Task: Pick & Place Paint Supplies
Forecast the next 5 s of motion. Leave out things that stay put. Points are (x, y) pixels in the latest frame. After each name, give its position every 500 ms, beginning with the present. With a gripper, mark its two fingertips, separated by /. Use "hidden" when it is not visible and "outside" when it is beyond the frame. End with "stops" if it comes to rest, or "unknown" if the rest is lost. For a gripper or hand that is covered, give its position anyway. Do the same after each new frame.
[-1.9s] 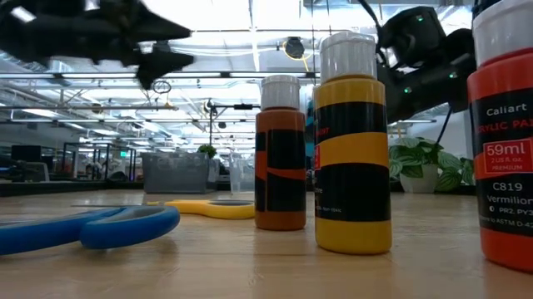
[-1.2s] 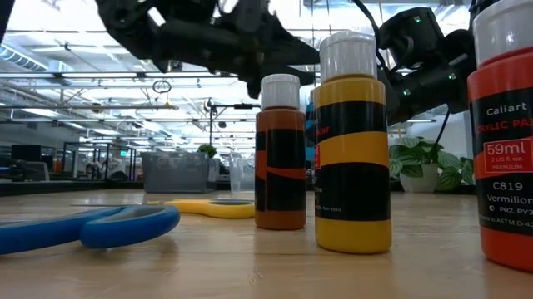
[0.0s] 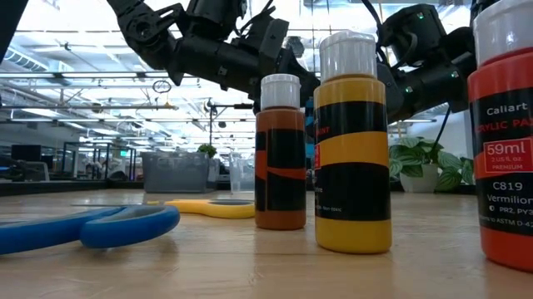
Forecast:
blue paint bottle: (316, 120) (303, 91) (284, 75) hidden (259, 144) (256, 146) (248, 164) (242, 170) stops
robot's left gripper: (323, 100)/(329, 92) (316, 75)/(321, 68) (282, 39)/(287, 35) (262, 91)/(268, 89) (260, 133)/(266, 132) (254, 136)/(261, 134) (244, 152)/(251, 151) (239, 151)/(251, 150) (241, 125)/(252, 125) (250, 68)/(252, 51) outside
robot's right gripper: (300, 142)/(300, 145) (295, 127)/(296, 132) (297, 126)/(297, 134) (300, 126)/(298, 135) (300, 127)/(298, 135) (300, 131)/(299, 138) (300, 130)/(298, 138) (300, 130)/(298, 137) (300, 130)/(298, 138) (302, 135)/(300, 142) (303, 138)/(301, 145)

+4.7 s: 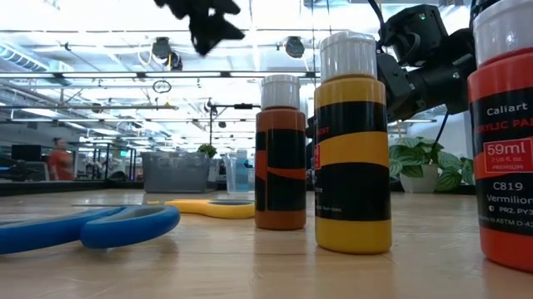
brown paint bottle: (281, 154) (281, 154) (281, 154) (281, 154) (281, 154) (282, 154) (286, 154) (290, 155) (294, 155) stops
robot's left gripper: (245, 38)/(240, 15) (268, 13)/outside (288, 98)/(257, 72) (300, 103)/(272, 76) (298, 107)/(276, 85) (299, 101)/(288, 87) (297, 98)/(290, 89) (295, 78)/(295, 78) (301, 75)/(297, 66) (304, 115)/(294, 102) (305, 110)/(300, 104)

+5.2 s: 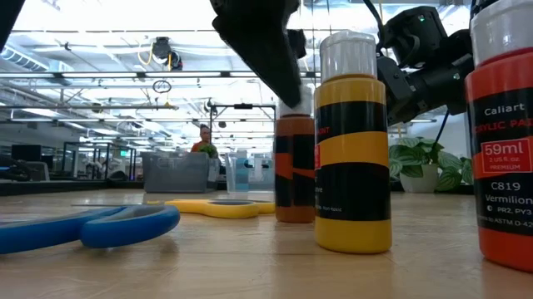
brown paint bottle: (297, 155) (262, 76) (245, 85) (243, 143) (243, 166) (243, 168) (242, 164) (240, 160) (237, 166) stops
robot's left gripper: (300, 107)/(294, 101) (255, 19)/(252, 11) (242, 72)/(245, 69) (240, 136)/(244, 134) (247, 150)/(251, 148) (245, 150)/(249, 149) (243, 146)/(247, 145) (241, 140)/(245, 138) (236, 148)/(240, 146) (236, 152)/(240, 150) (230, 159)/(239, 157)

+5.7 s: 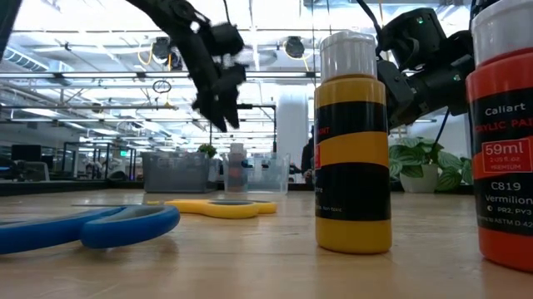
red paint bottle: (518, 137) (518, 137) (518, 137) (518, 137) (518, 137) (518, 137) (518, 137) (501, 131) (418, 103) (335, 74) (278, 73)
robot's left gripper: (226, 132)/(237, 129) (183, 77)/(193, 63) (188, 29)/outside (180, 62)/(175, 28) (183, 64)/(179, 30) (184, 70)/(181, 38) (184, 70)/(181, 38) (184, 70)/(181, 38) (188, 61)/(185, 28) (195, 46)/(191, 11) (195, 46)/(191, 11)
robot's right gripper: (306, 145)/(304, 152) (325, 55)/(308, 74) outside outside/(428, 0) outside/(431, 79) outside/(451, 123) outside/(450, 101) outside/(455, 100) outside/(409, 24) outside/(315, 4) (272, 53)/(273, 57)

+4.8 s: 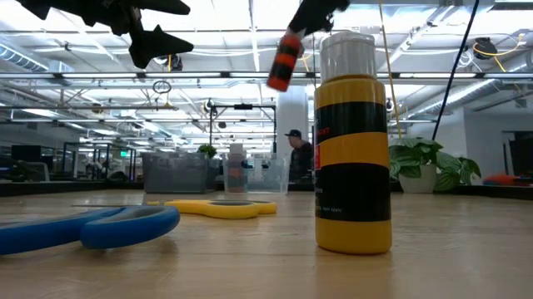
red paint bottle: (286, 57) (266, 96) (273, 143) (275, 153) (277, 163) (276, 168) stops
robot's left gripper: (195, 46)/(191, 11) (195, 46)/(191, 11) (195, 46)/(191, 11) (195, 46)/(191, 11) (195, 46)/(191, 11) (195, 46)/(191, 11) (195, 46)/(191, 11) (195, 46)/(191, 11) (197, 38)/outside (209, 80)/(213, 44) (236, 84)/(227, 19)
robot's right gripper: (289, 42)/(288, 47) (267, 82)/(270, 85) (271, 129)/(273, 131) (269, 132)/(271, 134) (273, 147)/(275, 149) (273, 152)/(275, 153) (269, 148)/(271, 150) (302, 88)/(305, 97) (359, 16)/(343, 39) (451, 0)/(414, 31) outside/(445, 23)

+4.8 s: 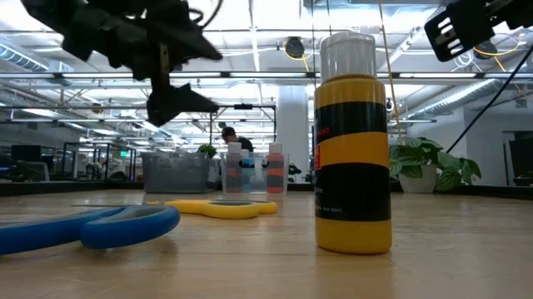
yellow paint bottle: (351, 145) (351, 145) (351, 145) (351, 145) (351, 145) (352, 145) (353, 145) (332, 108) (291, 38) (261, 46) (257, 92)
robot's left gripper: (221, 106)/(222, 57) (253, 66)/(245, 12) (324, 36)/outside (344, 69)/outside (336, 89)/(360, 33) (343, 109)/(365, 70) (354, 96)/(375, 58) (355, 84)/(367, 60) (293, 18)/(297, 3) (257, 34)/(263, 28) (256, 89)/(263, 86)
robot's right gripper: outside/(453, 19) outside/(433, 30) (425, 25)/(402, 49) (427, 27)/(403, 50) (427, 27)/(403, 49) (429, 39)/(404, 60) (429, 42)/(405, 63) (429, 42)/(405, 63) (428, 40)/(404, 61) (427, 36)/(403, 57) (424, 22)/(400, 46)

